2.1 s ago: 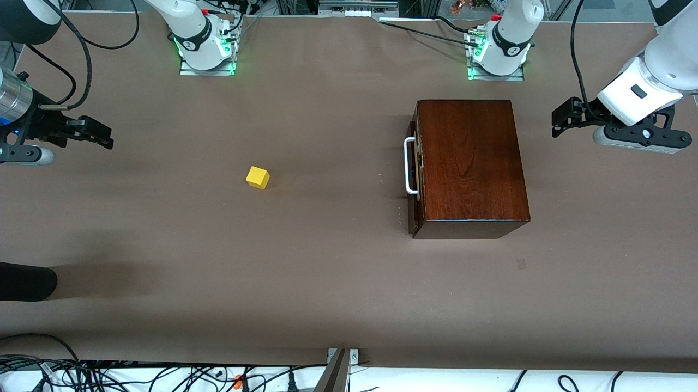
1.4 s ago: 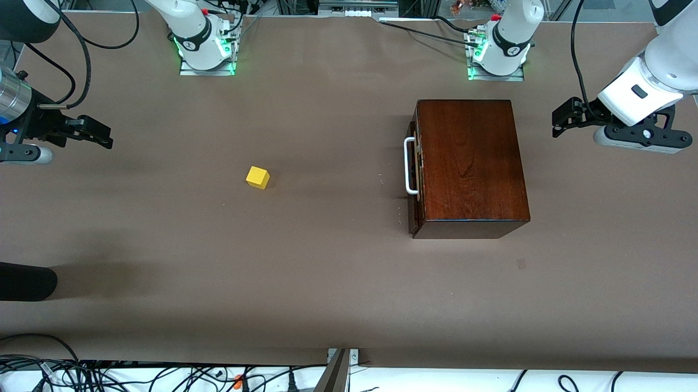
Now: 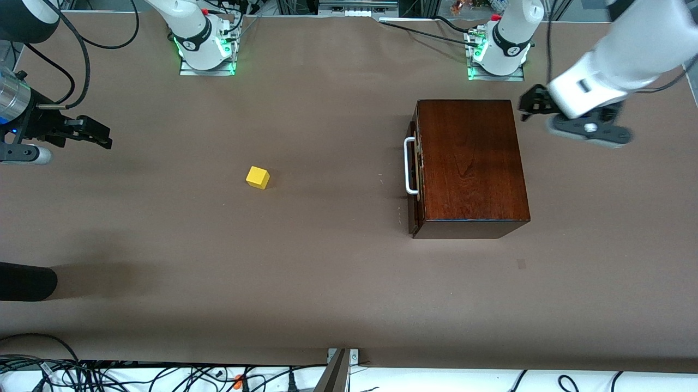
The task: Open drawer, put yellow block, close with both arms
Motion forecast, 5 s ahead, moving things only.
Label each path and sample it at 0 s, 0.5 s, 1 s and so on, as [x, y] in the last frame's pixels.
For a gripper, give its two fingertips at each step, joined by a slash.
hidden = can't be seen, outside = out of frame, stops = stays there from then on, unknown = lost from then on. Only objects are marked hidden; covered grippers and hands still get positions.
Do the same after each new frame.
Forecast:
wooden drawer with white handle: [459, 167] [459, 167] [459, 167] [459, 167] [459, 167] [458, 167] [457, 167] [450, 167] [441, 167] [437, 167] [425, 167]
robot's left gripper: [523, 117]/[565, 127] [442, 130]/[477, 143] [394, 140]/[428, 146] [382, 147]/[414, 151] [383, 153]/[414, 156] [382, 158]/[412, 161] [378, 160]/[407, 162] [368, 156]/[398, 158] [359, 155]/[389, 157] [352, 156]/[382, 157] [340, 156]/[370, 157]

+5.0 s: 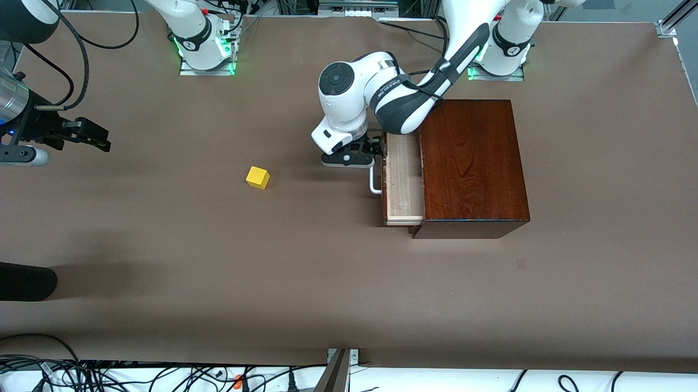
robot's left gripper: [342, 156]/[372, 157] [333, 155]/[364, 156] [339, 153]/[371, 154] [383, 145]/[420, 146] [472, 147]/[516, 153] [535, 153]/[579, 160] [545, 129]/[588, 136] stops
robot's right gripper: [64, 146]/[107, 148] [64, 146]/[107, 148] [69, 147]/[112, 148] [112, 143]/[155, 144] [189, 138]/[228, 146] [221, 151]/[253, 166] [234, 162]/[260, 177] [245, 174]/[268, 188] [245, 177]/[268, 188] [251, 180]/[266, 187] [242, 183]/[257, 189]

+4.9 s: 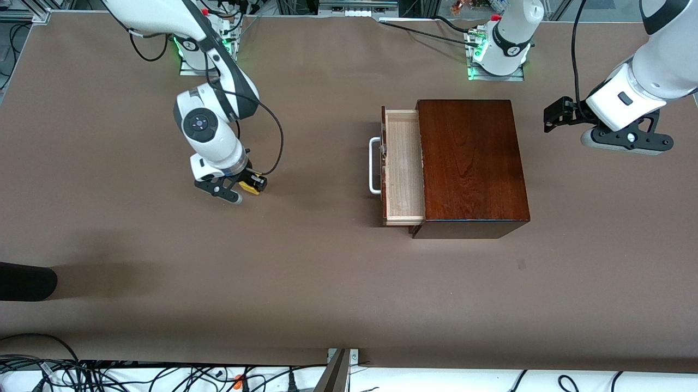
yellow block: [250, 183] [240, 176] [293, 162] [347, 148] [399, 134] [400, 143] stops
robot's left gripper: [547, 128]/[589, 134] [547, 128]/[589, 133] [547, 128]/[589, 133] [547, 128]/[589, 133] [547, 128]/[589, 133] [547, 128]/[589, 133] [547, 128]/[589, 133] [547, 128]/[589, 133] [542, 125]/[584, 132] [475, 116]/[512, 131] [412, 101]/[437, 128]
robot's right gripper: [243, 183]/[258, 189] [230, 174]/[247, 182] [282, 142]/[295, 157] [357, 140]/[363, 158] [393, 130]/[395, 148] [396, 135]/[397, 152] [396, 138]/[397, 159] [380, 128]/[383, 160] [281, 127]/[302, 158] [172, 132]/[205, 151] [85, 143]/[124, 149]

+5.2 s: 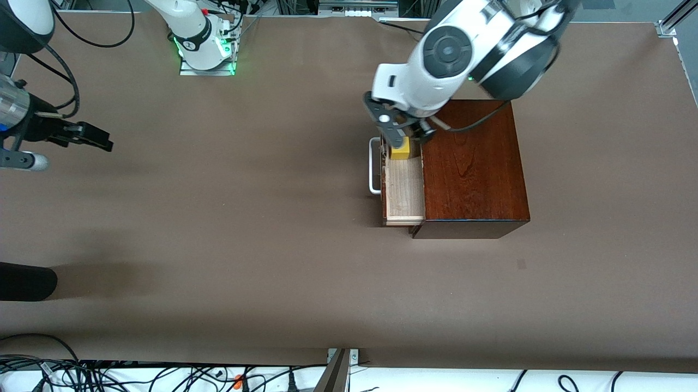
wooden drawer with white handle: [425, 167] [425, 167] [425, 167] [434, 167] [444, 167] [453, 167] [459, 167] stops
robot's left gripper: [393, 105]/[412, 135] [363, 132]/[365, 163] [361, 142]/[358, 171] [371, 144]/[368, 173] [392, 150]/[393, 180] [397, 151]/[398, 181] [400, 151]/[402, 181] [405, 144]/[409, 176] [484, 139]/[510, 171] [545, 152]/[587, 168] [567, 131]/[611, 138]
robot's right gripper: [69, 143]/[109, 147] [56, 142]/[99, 144] stops

